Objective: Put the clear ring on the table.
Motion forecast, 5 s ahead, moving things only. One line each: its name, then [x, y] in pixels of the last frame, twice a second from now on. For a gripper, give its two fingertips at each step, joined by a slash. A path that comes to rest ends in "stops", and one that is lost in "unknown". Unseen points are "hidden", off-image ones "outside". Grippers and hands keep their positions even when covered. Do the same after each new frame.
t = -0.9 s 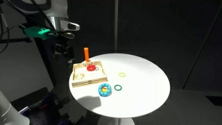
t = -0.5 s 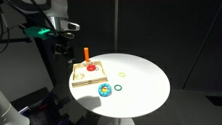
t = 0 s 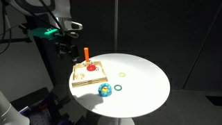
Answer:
gripper: [73, 66]/[63, 62] [85, 59]/[74, 58] [88, 60]/[78, 59] [87, 66]/[78, 64] [87, 66]/[78, 64] [88, 70]/[79, 68] [88, 74]/[79, 72] [89, 75]/[81, 73] [88, 75]/[80, 73] [88, 76]/[79, 75] [87, 77]/[81, 76]

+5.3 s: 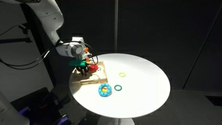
clear ring: [81, 75] [85, 73] [88, 72] [88, 77] [86, 86] [85, 93] [85, 96] [85, 99] stops
gripper: [86, 76]/[83, 75] [90, 73]/[88, 73] [94, 73]/[92, 72] [93, 78]/[90, 78] [90, 90]/[87, 89] [90, 97]/[88, 95] [89, 100]/[86, 99] [90, 101]/[84, 98] [89, 96]/[80, 91] [85, 84]/[76, 80] [85, 71]/[76, 67]

